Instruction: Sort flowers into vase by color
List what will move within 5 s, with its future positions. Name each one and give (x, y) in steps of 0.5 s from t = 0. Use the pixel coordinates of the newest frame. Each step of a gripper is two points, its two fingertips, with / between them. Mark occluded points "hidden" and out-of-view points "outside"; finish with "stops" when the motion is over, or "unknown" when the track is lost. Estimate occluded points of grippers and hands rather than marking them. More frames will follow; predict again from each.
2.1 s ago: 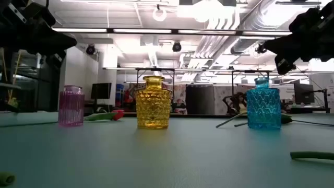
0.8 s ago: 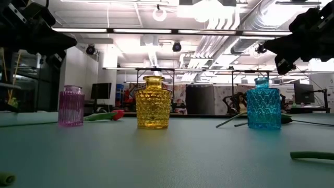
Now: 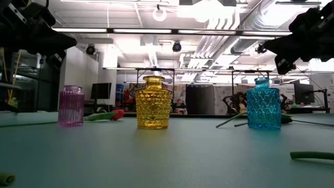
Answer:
dark brown tulip with open petal: (259, 118) (259, 118) (259, 118) (259, 118) (259, 118) (259, 118) (259, 118) (259, 118) (257, 109) (246, 63) (250, 20)
robot's right gripper: (264, 47)/(264, 47) (264, 47)/(264, 47) (264, 47)/(264, 47) (257, 30)/(257, 30) (255, 29)/(255, 29) (224, 30)/(224, 30) (247, 83)/(261, 90) (255, 110)/(277, 115) (260, 124)/(271, 126) (228, 55)/(229, 55) (236, 18)/(236, 18)

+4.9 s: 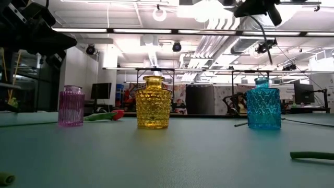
dark brown tulip with open petal: (250, 20) (250, 21) (249, 24) (247, 29) (242, 37) (236, 43) (232, 47) stops
robot's right gripper: (234, 17)/(234, 17) (236, 14)/(236, 14) (233, 15)/(233, 15) (230, 28)/(230, 28) (234, 27)/(235, 37) (281, 25)/(272, 48) outside/(325, 29) outside outside outside outside

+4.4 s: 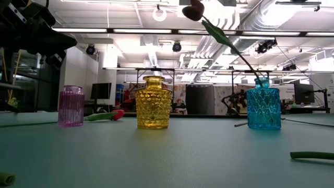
robot's left gripper: (76, 43)/(76, 43) (76, 43)/(76, 43) (76, 43)/(76, 43) (76, 43)/(76, 43) (76, 43)/(76, 43) (76, 43)/(76, 43) (76, 43)/(76, 43) (80, 4)/(80, 4) (78, 2)/(78, 2) outside outside

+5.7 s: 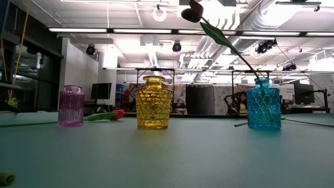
robot's right gripper: outside outside outside outside outside outside outside outside outside outside (240, 2)/(240, 3)

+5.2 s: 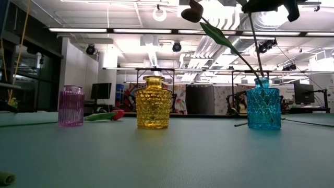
dark brown tulip with two leaves: (253, 28) (249, 29) (247, 30) (246, 37) (246, 47) stops
robot's right gripper: (242, 11)/(242, 11) (241, 6)/(241, 6) (236, 19)/(236, 19) (231, 4)/(237, 14) outside outside outside outside outside outside outside

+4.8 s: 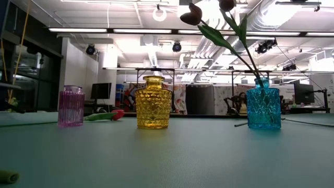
flower with dark green stem: hidden hidden hidden hidden hidden hidden hidden hidden (273, 29) (269, 33) (266, 36)
robot's right gripper: outside outside outside outside outside outside outside outside outside (260, 0)/(260, 0) (259, 6)/(259, 6)

